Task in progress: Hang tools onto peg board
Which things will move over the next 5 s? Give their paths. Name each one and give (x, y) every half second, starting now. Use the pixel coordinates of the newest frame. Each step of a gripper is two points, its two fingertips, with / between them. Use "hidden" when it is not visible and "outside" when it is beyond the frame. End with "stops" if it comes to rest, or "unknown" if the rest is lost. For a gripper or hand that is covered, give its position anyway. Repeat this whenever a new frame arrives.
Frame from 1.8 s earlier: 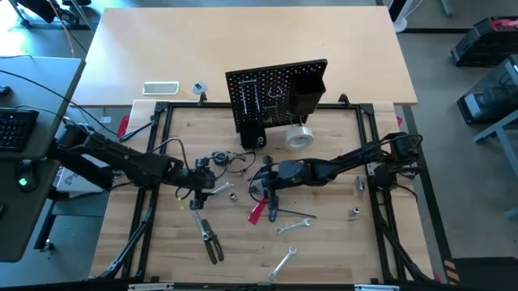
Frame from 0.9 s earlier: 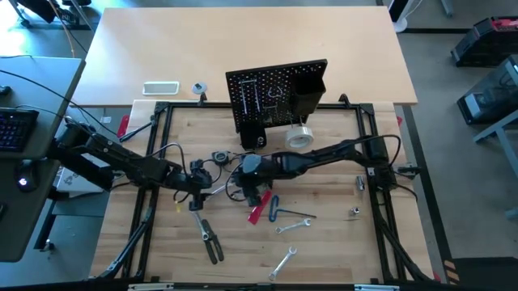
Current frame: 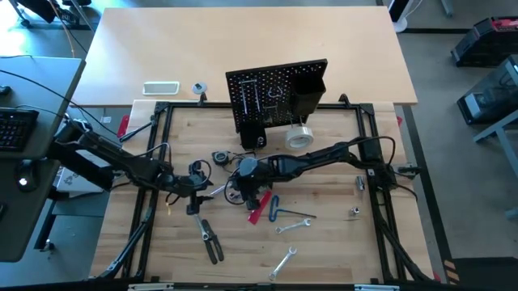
short silver socket: (233, 196) (233, 196) (233, 196) (233, 196) (233, 196) (233, 196) (235, 196) (236, 187) (240, 164) hidden hidden
robot's left gripper: (214, 186)/(214, 198) (220, 190)/(220, 202) (224, 191)/(224, 203) (225, 190)/(226, 202) (225, 190)/(226, 202) (225, 190)/(225, 202) (224, 190)/(224, 202) (223, 189)/(223, 201) stops
robot's right gripper: (233, 198)/(230, 189) (232, 199)/(230, 190) (231, 201)/(229, 192) (231, 201)/(229, 193) (231, 201)/(229, 194) (231, 199)/(230, 195) (233, 198)/(232, 194) (235, 188)/(234, 184) (238, 165)/(238, 161) (245, 141)/(245, 137) (247, 131)/(248, 127)

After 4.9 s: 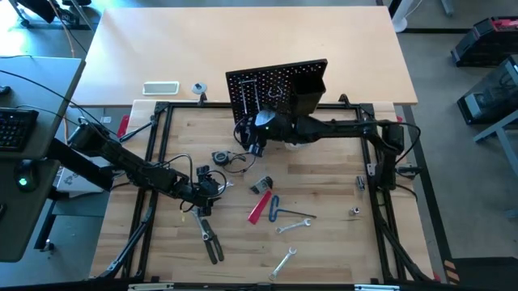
robot's left gripper: (221, 185)/(221, 197) (222, 186)/(222, 198) (222, 186)/(222, 198) (222, 186)/(222, 198) (222, 186)/(222, 198) (222, 186)/(222, 198) (222, 186)/(222, 198) (222, 186)/(222, 198) (222, 186)/(222, 198) (222, 186)/(222, 198) (233, 192)/(232, 205)
robot's right gripper: (247, 131)/(248, 127) (248, 131)/(249, 127) (250, 131)/(251, 127) (249, 138)/(251, 134) (249, 137)/(250, 133) (249, 141)/(250, 137) (248, 142)/(249, 138) (251, 143)/(252, 138) (251, 143)/(253, 137) (251, 149)/(253, 143) (268, 169)/(269, 163)

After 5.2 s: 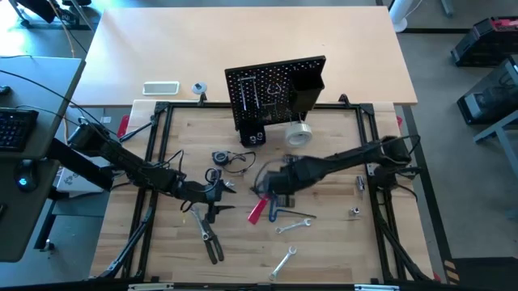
robot's left gripper: (237, 194)/(235, 207) (240, 194)/(239, 207) (248, 201)/(246, 214) (254, 194)/(253, 207) (257, 187)/(255, 200) (256, 187)/(255, 200) (252, 189)/(250, 201) (239, 192)/(239, 204) (231, 191)/(231, 203) (227, 188)/(227, 200) (226, 189)/(226, 201)
robot's right gripper: (281, 186)/(282, 179) (313, 196)/(313, 190) (321, 206)/(321, 199) (355, 216)/(356, 210) (356, 213)/(357, 207) (352, 216)/(353, 212) (339, 212)/(341, 208) (292, 176)/(293, 172) (268, 154)/(269, 150) (251, 141)/(253, 137) (249, 133)/(250, 129)

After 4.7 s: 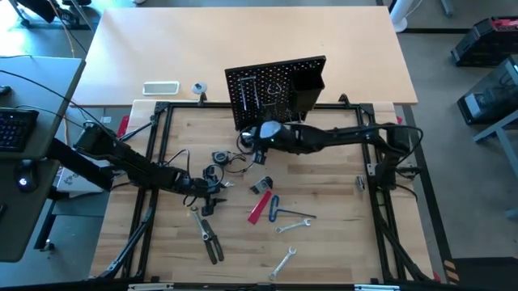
robot's right gripper: (249, 137)/(251, 133) (249, 134)/(251, 130) (251, 135)/(253, 131) (251, 136)/(253, 132) (250, 138)/(252, 133) (250, 139)/(251, 134) (249, 141)/(251, 135) (249, 141)/(251, 135) (252, 152)/(254, 145) (274, 167)/(276, 160) (319, 190)/(324, 184)

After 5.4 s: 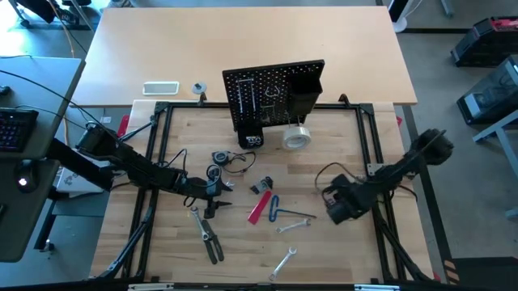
long silver socket: (360, 184) hidden hidden hidden (359, 178) (357, 175) hidden hidden hidden (358, 189) (351, 190)
robot's right gripper: (340, 195)/(346, 192) (350, 198)/(356, 194) (356, 201)/(363, 199) (356, 197)/(363, 195) (344, 189)/(350, 187) (326, 195)/(331, 191) (337, 181)/(341, 176) (343, 180)/(346, 173) (349, 186)/(351, 180) (354, 193)/(357, 187) (352, 190)/(353, 186)

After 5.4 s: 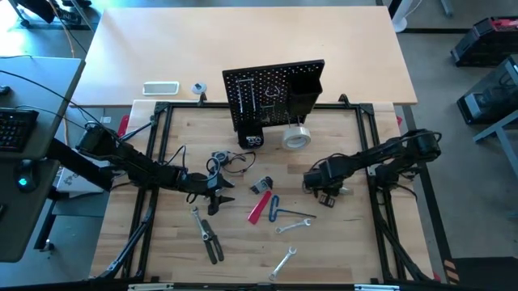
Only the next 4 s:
long silver socket: (346, 191) hidden hidden hidden hidden hidden (253, 133) stops
robot's left gripper: (235, 188)/(235, 199) (235, 186)/(235, 198) (234, 183)/(235, 194) (234, 182)/(235, 194) (234, 182)/(235, 194) (239, 186)/(238, 198) (242, 187)/(242, 199) (254, 191)/(255, 203) (257, 186)/(260, 199)
robot's right gripper: (331, 190)/(333, 186) (295, 173)/(296, 169) (260, 157)/(261, 153) (244, 144)/(246, 140) (244, 137)/(245, 133) (244, 134)/(248, 128) (243, 143)/(246, 135) (248, 154)/(251, 146) (258, 158)/(261, 150)

